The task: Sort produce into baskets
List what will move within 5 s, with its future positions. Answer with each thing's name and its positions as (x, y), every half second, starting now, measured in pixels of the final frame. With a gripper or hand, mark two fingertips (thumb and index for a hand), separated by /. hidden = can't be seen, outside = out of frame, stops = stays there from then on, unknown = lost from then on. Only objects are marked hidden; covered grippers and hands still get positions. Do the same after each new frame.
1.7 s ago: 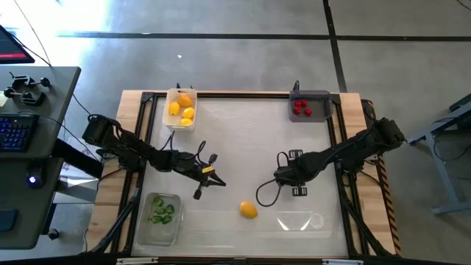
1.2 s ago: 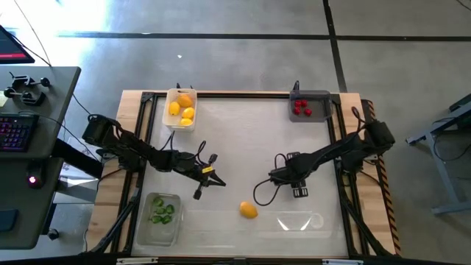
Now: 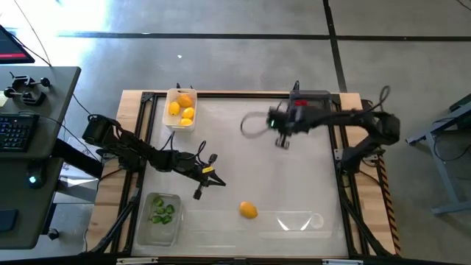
robot's right gripper: (283, 130)/(283, 129) (305, 95)/(305, 94) (309, 102)/(310, 102) (307, 100)/(313, 98) (300, 101)/(300, 100) (278, 140)/(278, 140) (269, 176)/(269, 176) (262, 201)/(262, 200) (253, 217)/(256, 204) (249, 218)/(253, 204) (245, 212)/(250, 199)

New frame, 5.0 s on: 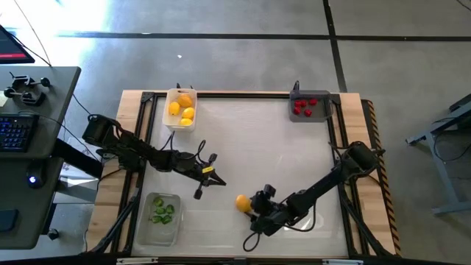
orange-yellow mango: (244, 204) (244, 199) (244, 197) (242, 194) (240, 191) (238, 189) (235, 194) (231, 196) (230, 195) (230, 195) (230, 188)
robot's left gripper: (226, 185)/(226, 185) (226, 185)/(226, 185) (226, 185)/(226, 185) (225, 187)/(225, 187) (225, 188)/(225, 188) (226, 189)/(225, 192) (227, 187)/(225, 199) (227, 187)/(225, 201) (227, 187)/(224, 201) (227, 189)/(225, 200) (227, 185)/(226, 196)
robot's right gripper: (245, 212)/(250, 199) (247, 206)/(252, 193) (248, 203)/(249, 190) (244, 201)/(245, 188) (243, 197)/(245, 187) (241, 194)/(243, 185) (236, 200)/(238, 190) (233, 201)/(234, 192) (231, 199)/(231, 190) (231, 201)/(232, 187) (256, 178)/(261, 163)

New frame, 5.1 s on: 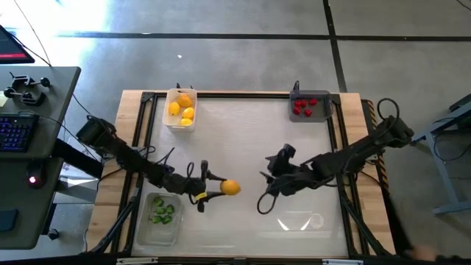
orange-yellow mango: (230, 187) (215, 155) (200, 129) (182, 120) hidden hidden (174, 119) stops
robot's left gripper: (227, 182)/(226, 192) (220, 159)/(221, 169) (194, 123)/(200, 129) (172, 113)/(179, 117) (169, 114)/(178, 119) (169, 113)/(180, 118) (180, 108)/(189, 113) (211, 126)/(213, 131) (212, 138)/(212, 141) (211, 139)/(211, 139) (200, 136)/(200, 136)
robot's right gripper: (261, 172)/(266, 159) (264, 160)/(264, 160) (267, 158)/(267, 158) (267, 158)/(267, 158) (267, 158)/(267, 158) (267, 158)/(267, 158) (267, 159)/(267, 159) (265, 157)/(265, 157) (259, 148)/(259, 148) (275, 148)/(275, 148) (284, 150)/(284, 150)

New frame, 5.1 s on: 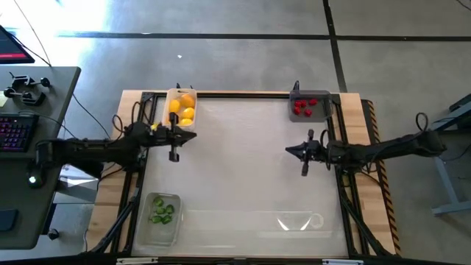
human hand: outside outside outside outside outside outside (46, 194)/(35, 172) (48, 186)/(40, 167) (47, 182)/(42, 166) stops
robot's left gripper: (197, 135)/(197, 135) (190, 137)/(190, 137) (181, 130)/(181, 130) (180, 124)/(180, 124) stops
robot's right gripper: (285, 149)/(285, 149) (291, 139)/(291, 139) (295, 130)/(295, 130) (299, 123)/(299, 123) (303, 122)/(303, 122) stops

